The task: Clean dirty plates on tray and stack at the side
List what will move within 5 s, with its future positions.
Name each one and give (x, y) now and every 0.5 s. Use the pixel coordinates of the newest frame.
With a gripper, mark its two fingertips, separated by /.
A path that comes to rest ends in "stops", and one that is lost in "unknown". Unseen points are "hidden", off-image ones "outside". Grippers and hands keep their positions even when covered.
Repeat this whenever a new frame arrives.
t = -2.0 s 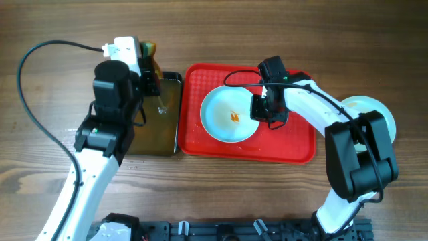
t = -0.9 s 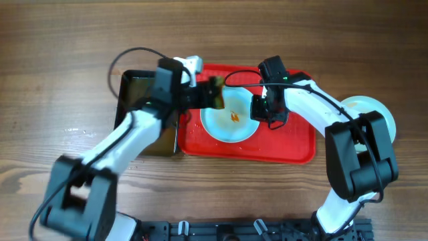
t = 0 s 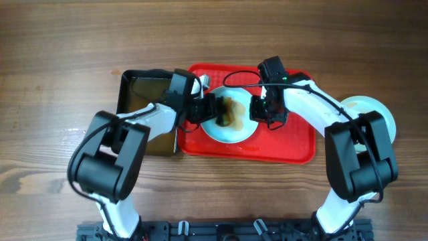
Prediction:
green and yellow sponge: (225, 111) (200, 106) (163, 116) stops
light blue plate: (229, 114) (229, 115) (229, 115) (229, 115) (229, 115) (229, 115) (229, 115) (229, 116) (227, 116) (233, 111) (245, 104)
robot's left gripper: (226, 110)/(226, 110) (190, 99)/(191, 99) (163, 112)/(164, 112) (157, 111)/(174, 111) (157, 117)/(172, 117) (164, 120)/(165, 120) (156, 109)/(174, 109) (156, 112)/(172, 112) (155, 120)/(171, 120) stops
robot's right gripper: (257, 119)/(258, 119) (257, 119)/(257, 119) (258, 120)/(258, 120) (258, 120)/(258, 120) (258, 120)/(258, 120) (258, 120)/(258, 120) (258, 120)/(258, 120) (258, 121)/(258, 121) (255, 120)/(255, 120) (269, 100)/(269, 100) (273, 94)/(273, 94)

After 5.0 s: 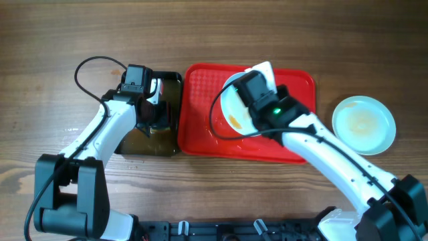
light blue plate: (245, 104) (247, 94) (249, 84) (293, 100) (336, 116) (363, 125) stops
robot's left gripper: (154, 119)/(173, 118) (154, 119)/(173, 118) (154, 119)/(173, 118) (154, 119)/(173, 118) (154, 119)/(173, 118) (146, 111)/(176, 107) (135, 122)/(168, 115) (130, 123)/(168, 121) stops
robot's right gripper: (273, 94)/(273, 94) (262, 82)/(262, 82) (272, 79)/(272, 79) (363, 110)/(363, 110) (377, 126)/(383, 137) (287, 107)/(314, 115) (290, 108)/(326, 107) (298, 130)/(335, 128) (305, 130)/(345, 126) (311, 122)/(354, 115) (299, 124)/(336, 119)

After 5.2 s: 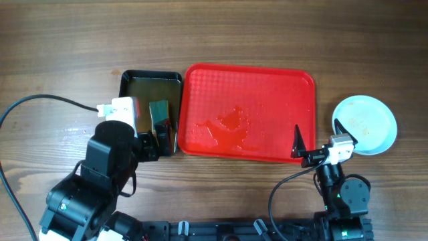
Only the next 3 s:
robot's left gripper: (130, 123)/(168, 122) (130, 123)/(168, 122) (108, 134)/(144, 125) (105, 125)/(137, 120) (114, 129)/(146, 126) (114, 129)/(146, 127) unknown

